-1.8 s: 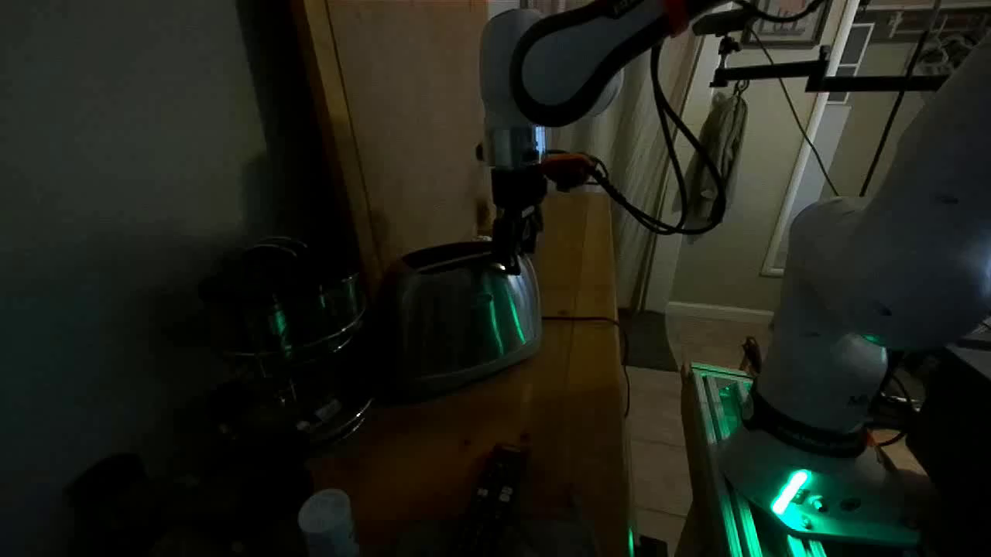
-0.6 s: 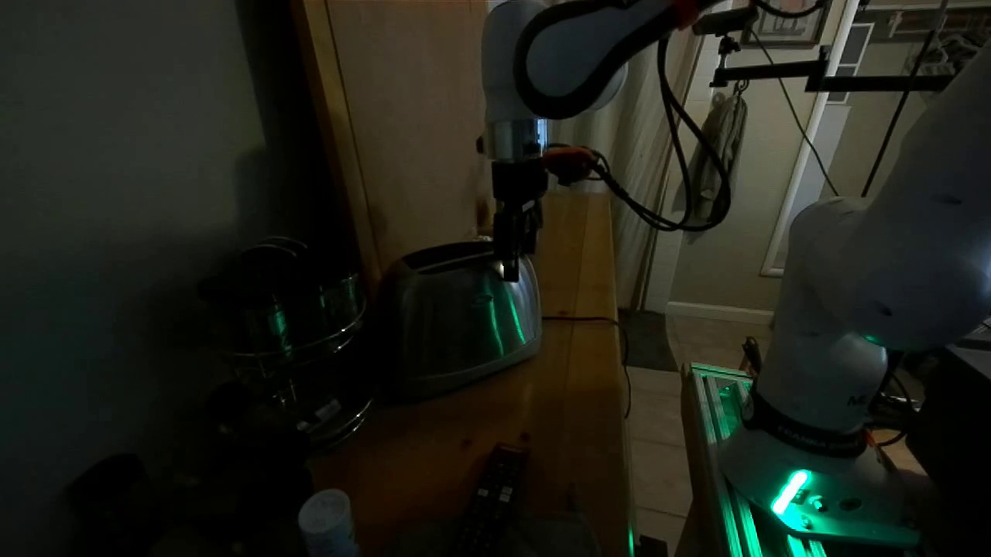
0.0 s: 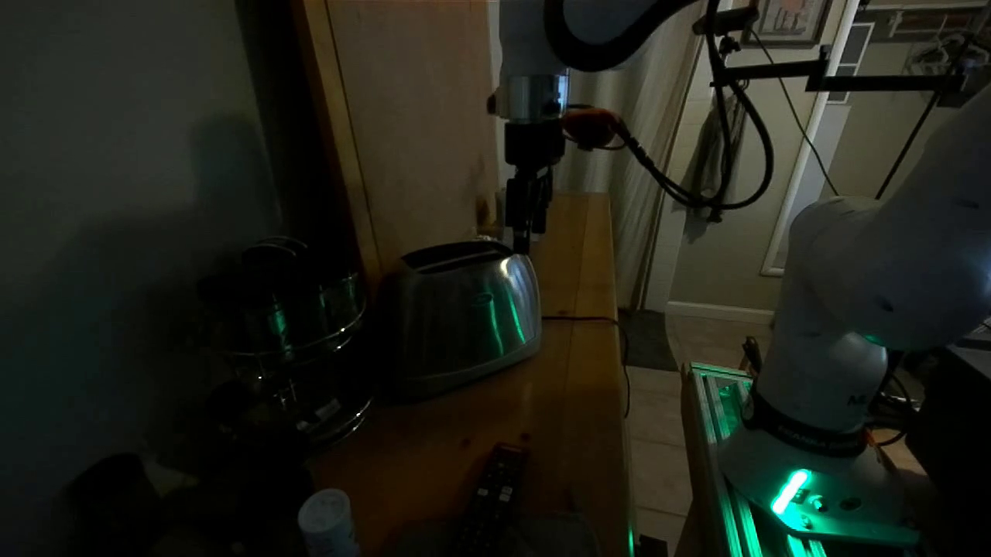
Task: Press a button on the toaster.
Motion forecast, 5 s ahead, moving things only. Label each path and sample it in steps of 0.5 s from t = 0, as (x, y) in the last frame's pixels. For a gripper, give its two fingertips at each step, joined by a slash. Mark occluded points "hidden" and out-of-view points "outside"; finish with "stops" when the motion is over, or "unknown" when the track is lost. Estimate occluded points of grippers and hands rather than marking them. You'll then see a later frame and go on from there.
gripper: (539, 230)/(523, 250) (567, 208)/(546, 224) (580, 213)/(551, 217) (580, 214)/(550, 216) (585, 224)/(548, 211) (580, 244)/(542, 228) (577, 269)/(558, 262) (572, 278)/(571, 278) (560, 281)/(559, 280) (564, 296)/(564, 296) (571, 293)/(570, 293)

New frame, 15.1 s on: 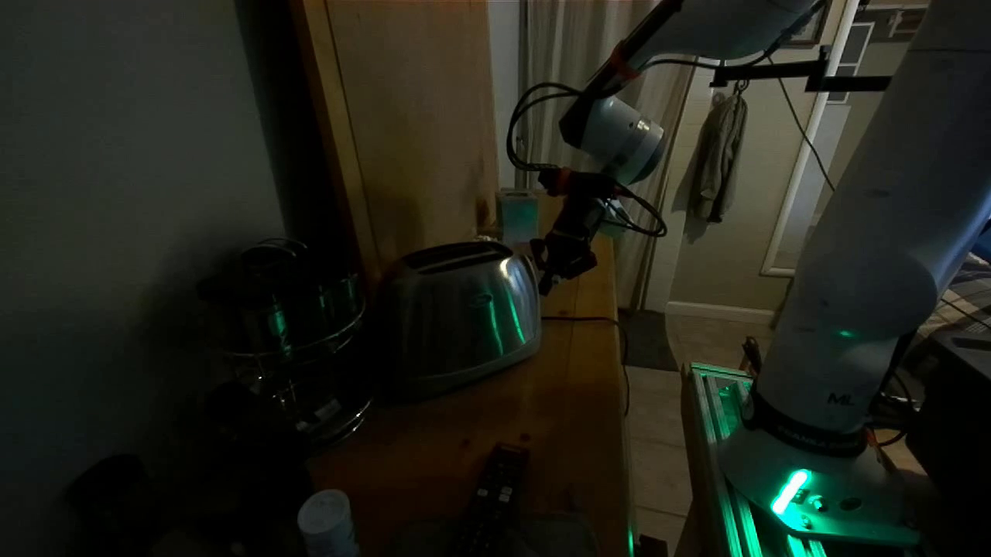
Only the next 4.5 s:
gripper: (545, 295)/(544, 295) (544, 295)/(544, 295) (543, 295)/(543, 295) (543, 295)/(542, 295) (542, 295)/(542, 295) (542, 295)/(541, 295) (539, 271)/(538, 270) (559, 254)/(535, 245) (581, 224)/(532, 215) (582, 198)/(532, 197)

